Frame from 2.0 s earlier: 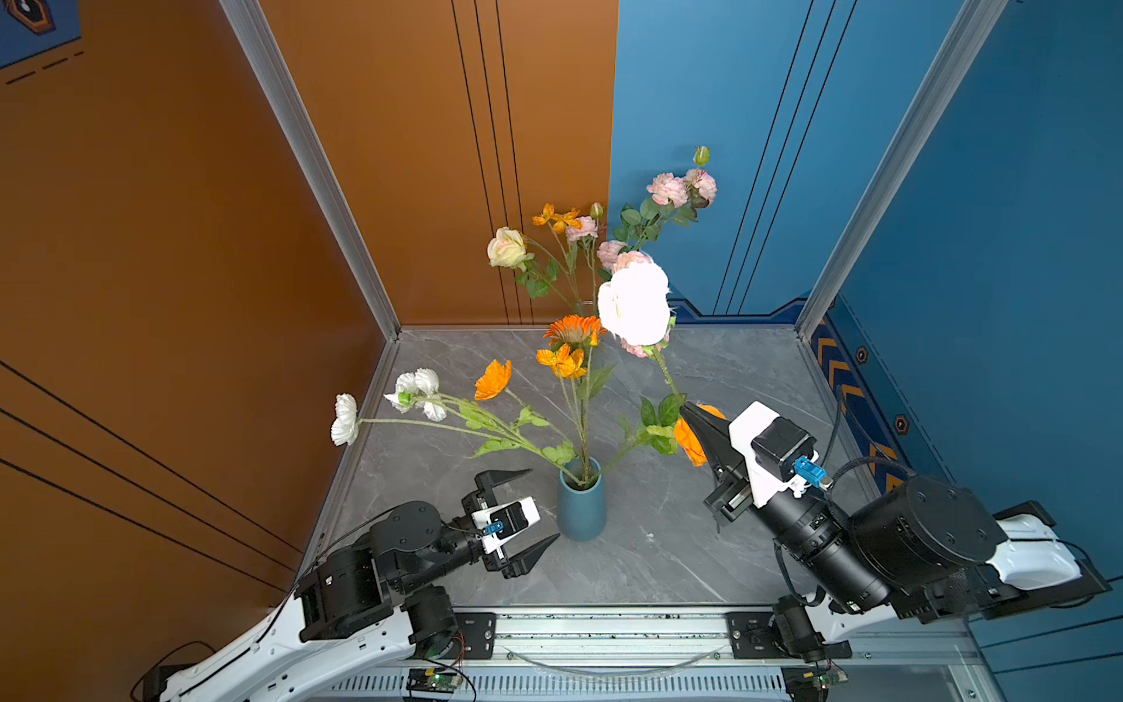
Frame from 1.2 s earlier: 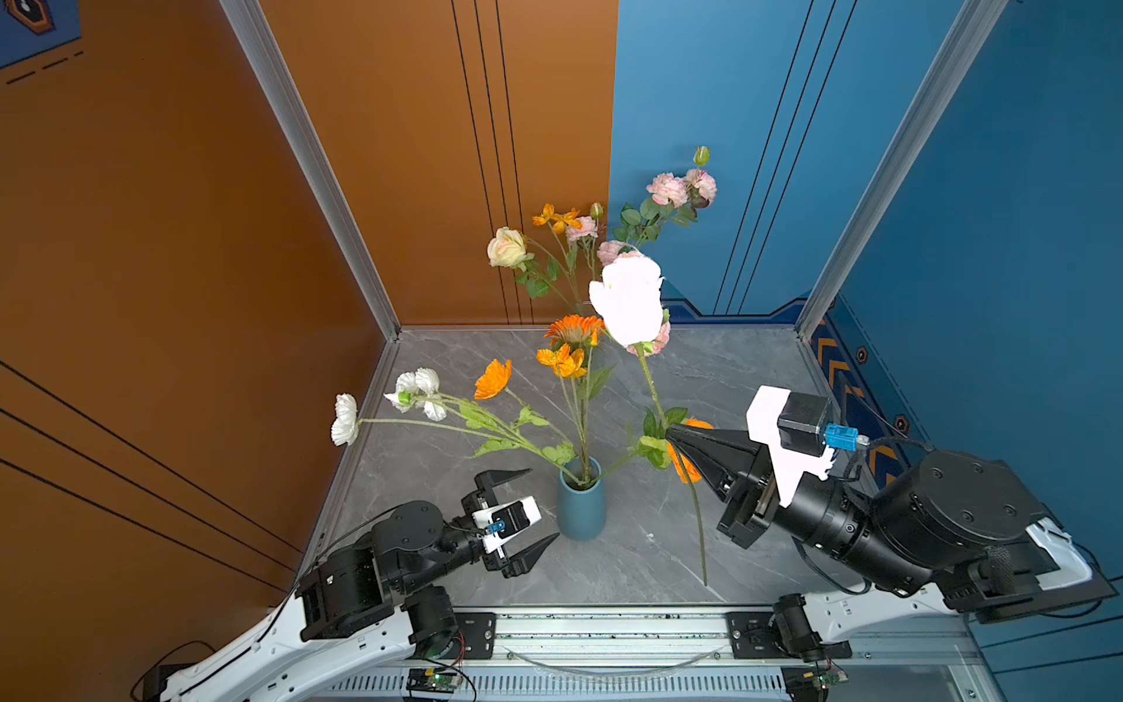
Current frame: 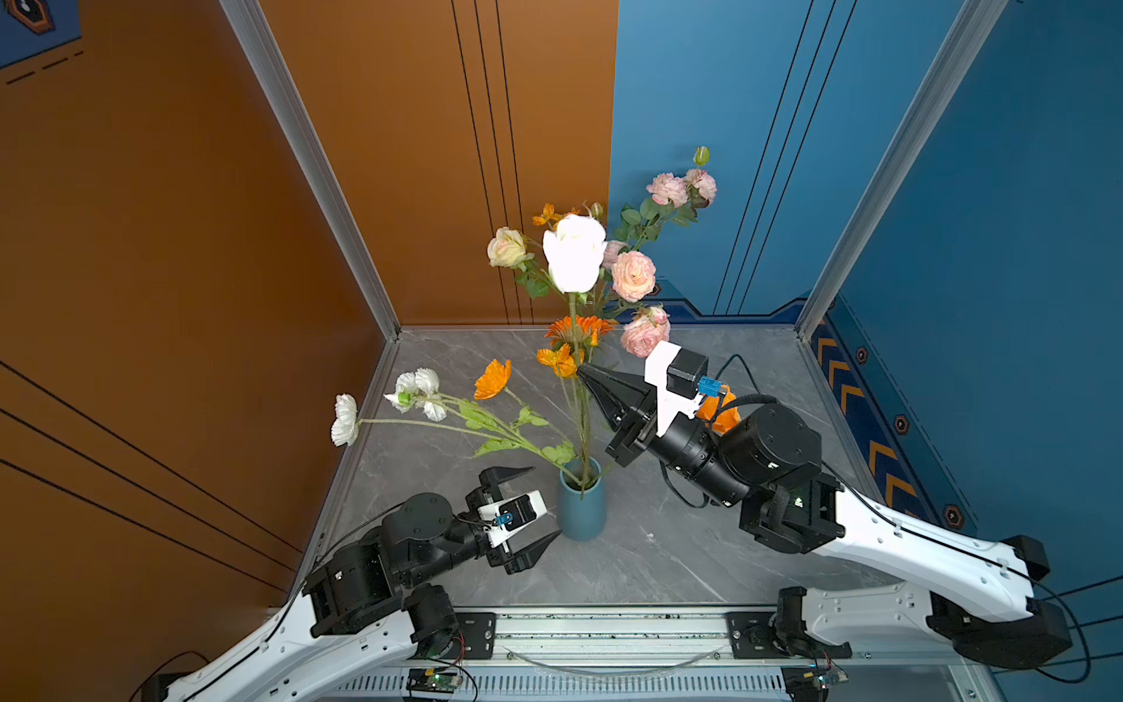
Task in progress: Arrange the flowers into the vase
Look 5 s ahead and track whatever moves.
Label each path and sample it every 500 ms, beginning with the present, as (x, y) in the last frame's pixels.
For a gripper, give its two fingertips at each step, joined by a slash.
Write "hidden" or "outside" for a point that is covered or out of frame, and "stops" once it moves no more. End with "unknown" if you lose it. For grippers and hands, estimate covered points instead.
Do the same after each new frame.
white rose with long green stem: (576, 328) (546, 356) (579, 337) (547, 377) (577, 407) (565, 437) (553, 431) (543, 429) (523, 420) stops
robot's right gripper: (579, 370)/(581, 368) (563, 392)/(565, 390) (581, 369)/(583, 367) (560, 401)/(561, 399) (576, 431)/(578, 429) (567, 464)/(574, 454) (571, 498)/(603, 456) (571, 542)/(602, 486) (625, 494)/(664, 433) (649, 525)/(688, 483) (607, 512)/(643, 474)

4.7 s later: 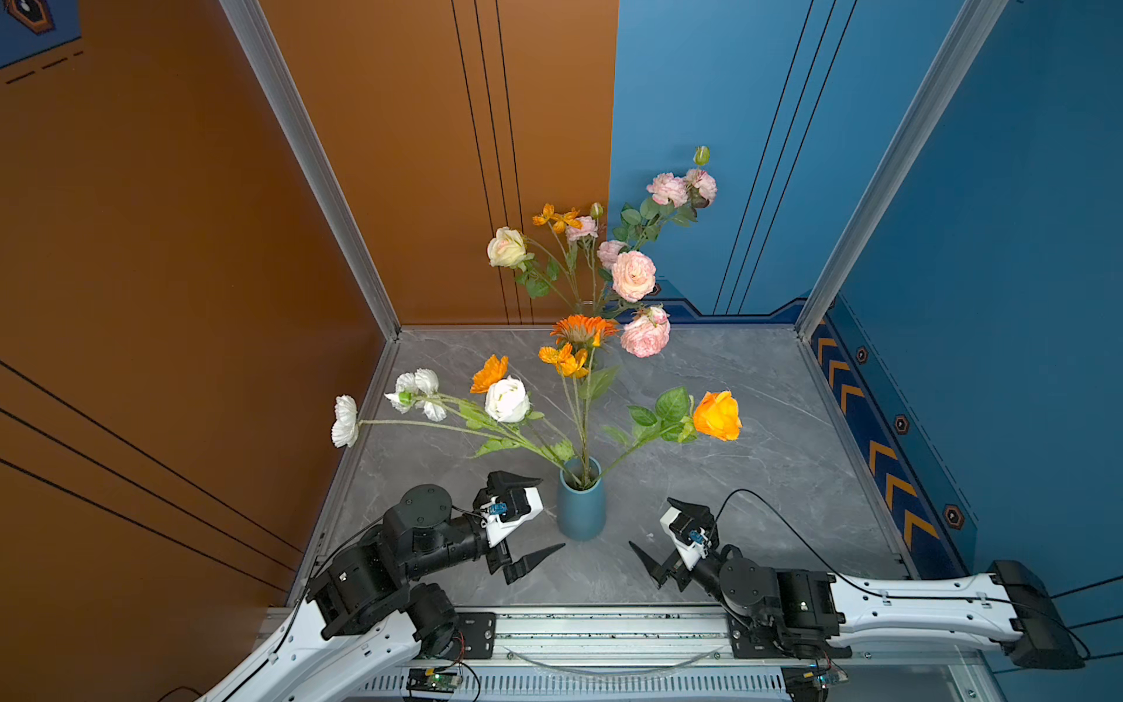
white rose with long green stem: (525, 423) (526, 422) (525, 420) (526, 414) (566, 409) (669, 386) (742, 311) (741, 326) (762, 261) (764, 280) (762, 286)
teal vase with flowers: (583, 500) (583, 500) (582, 500) (584, 498) (613, 492) (686, 460) (741, 423) (763, 405) (763, 372) (749, 363) (742, 356)
robot's left gripper: (543, 483)/(563, 544) (537, 483)/(560, 540) (536, 481)/(560, 537) (536, 480)/(560, 536) (537, 481)/(560, 537) (538, 480)/(561, 535) (538, 479)/(561, 533) (539, 479)/(561, 533) (575, 441)/(595, 493) (599, 427)/(615, 473) (606, 421)/(623, 464)
robot's right gripper: (631, 542)/(667, 502) (587, 503)/(619, 463) (558, 489)/(585, 449) (554, 480)/(575, 449) (583, 473)/(606, 441) (664, 421)/(698, 399) (725, 375)/(769, 361) (744, 348)/(791, 339) (763, 320)/(801, 322) (757, 316)/(787, 317) (746, 312)/(774, 310)

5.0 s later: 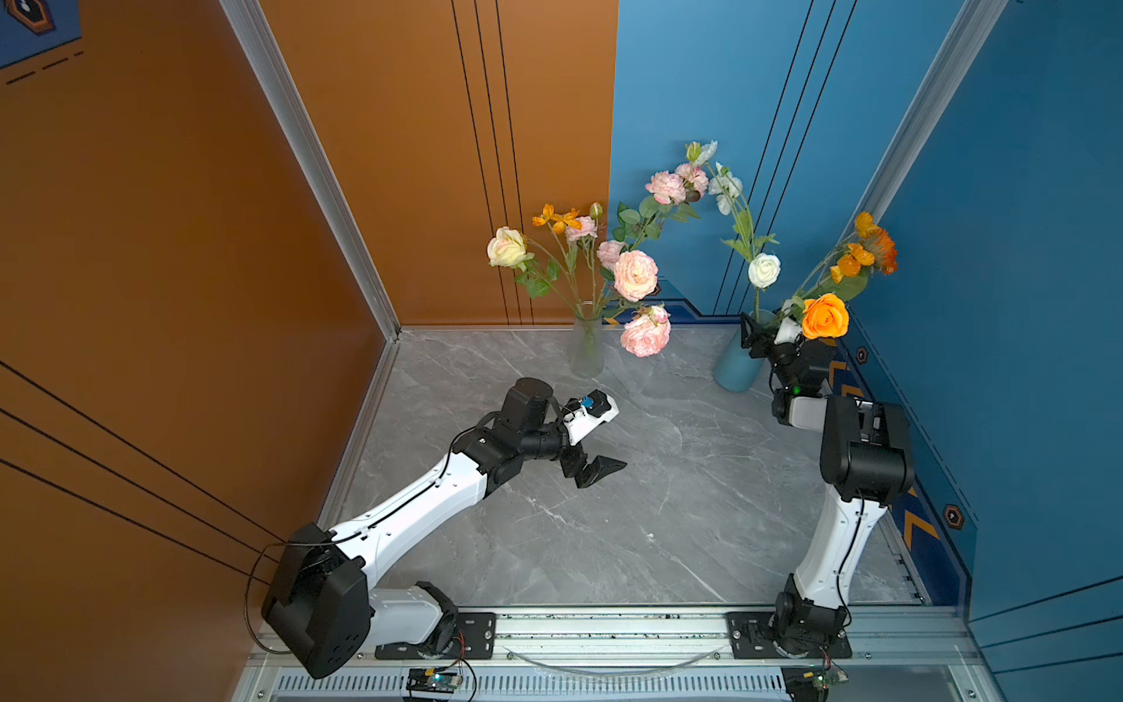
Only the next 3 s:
white rose with long green stem: (762, 286) (743, 288) (730, 291) stops
robot's left gripper: (606, 420)/(624, 464) (604, 419)/(622, 462) (600, 420)/(617, 465) (589, 421)/(608, 469) (476, 413)/(523, 427) (413, 451)/(458, 443) (434, 427)/(477, 423)
robot's right gripper: (744, 312)/(772, 311) (731, 313)/(764, 307) (730, 314)/(769, 307) (737, 342)/(778, 339) (716, 392)/(758, 393) (738, 437)/(784, 444) (725, 425)/(769, 427)

